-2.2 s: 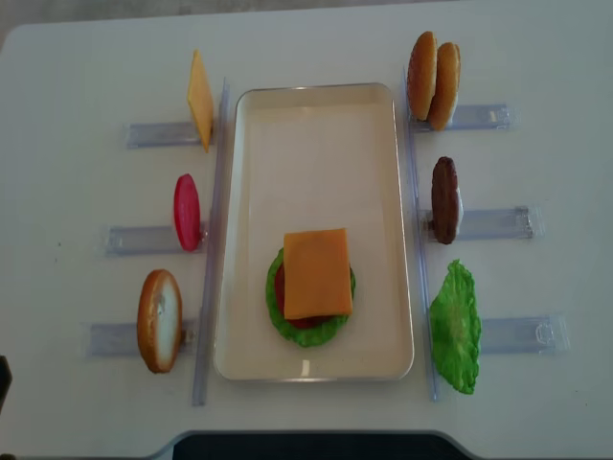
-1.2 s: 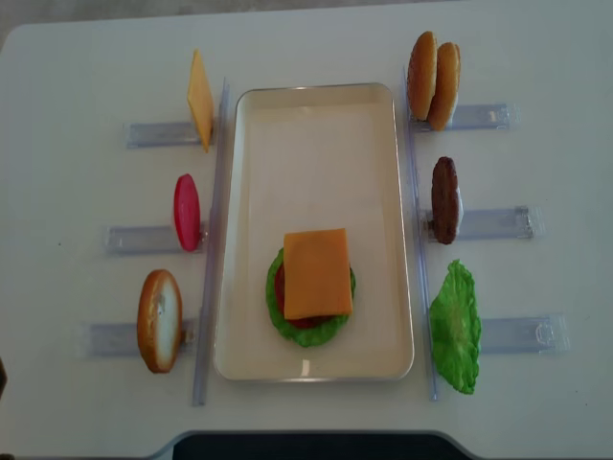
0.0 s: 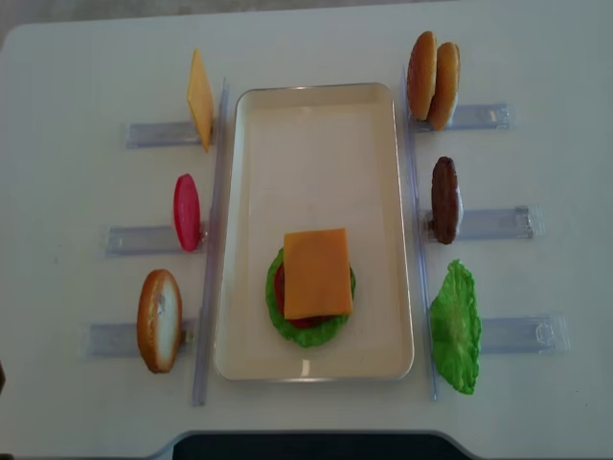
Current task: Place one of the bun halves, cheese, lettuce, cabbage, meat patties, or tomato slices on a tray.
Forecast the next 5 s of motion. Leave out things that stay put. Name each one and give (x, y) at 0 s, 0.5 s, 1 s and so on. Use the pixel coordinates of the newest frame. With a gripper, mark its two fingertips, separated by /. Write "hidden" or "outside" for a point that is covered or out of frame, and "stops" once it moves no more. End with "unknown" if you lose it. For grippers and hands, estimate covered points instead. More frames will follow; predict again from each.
black gripper: outside outside outside outside outside outside outside (411, 53)/(455, 48) (405, 70)/(448, 64) (402, 78)/(442, 72) (404, 81)/(434, 77)

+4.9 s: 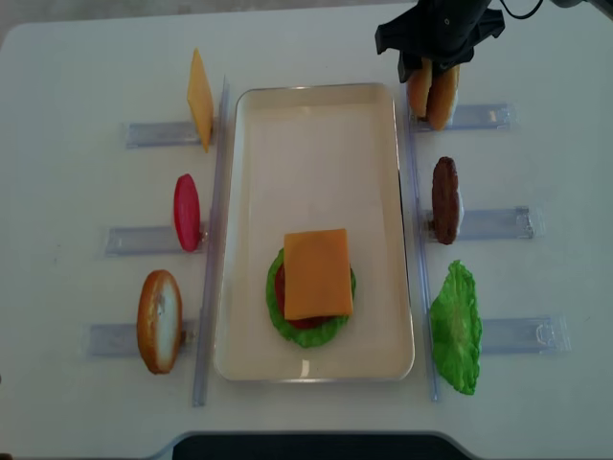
sesame bun top: (420, 75) (422, 64) (429, 51) (451, 22) (466, 53) (474, 142) (409, 200) (344, 257) (286, 303) (278, 295) (300, 273)
black gripper: (401, 81)/(437, 77) (412, 69)/(438, 66) (422, 55)/(445, 52) (444, 28)/(468, 24) (459, 57)/(486, 54) (469, 145)/(497, 144) (408, 204)/(434, 205) (346, 264)/(370, 266) (290, 309)/(313, 313) (283, 294)/(303, 297) (304, 270)/(321, 275)

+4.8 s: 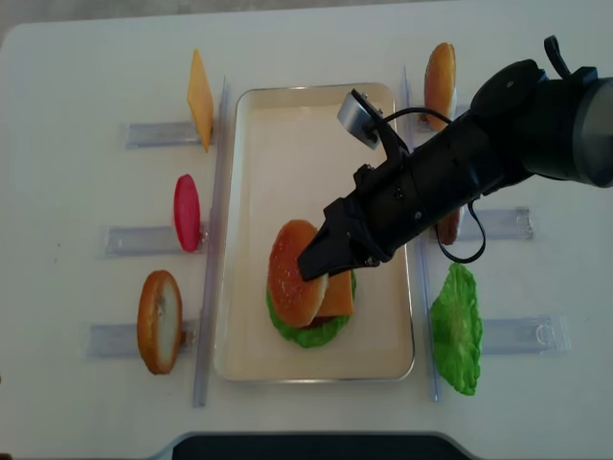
sesame bun top: (298, 273) (304, 273) (306, 271) (306, 271) (307, 271) (308, 269) (315, 266) stops
black gripper: (302, 269)/(319, 274) (307, 271)/(324, 276) (308, 271)/(326, 276) (308, 271)/(326, 276) (308, 271)/(326, 276) (307, 267)/(330, 277) (315, 267)/(336, 281) (313, 265)/(338, 285) outside outside outside

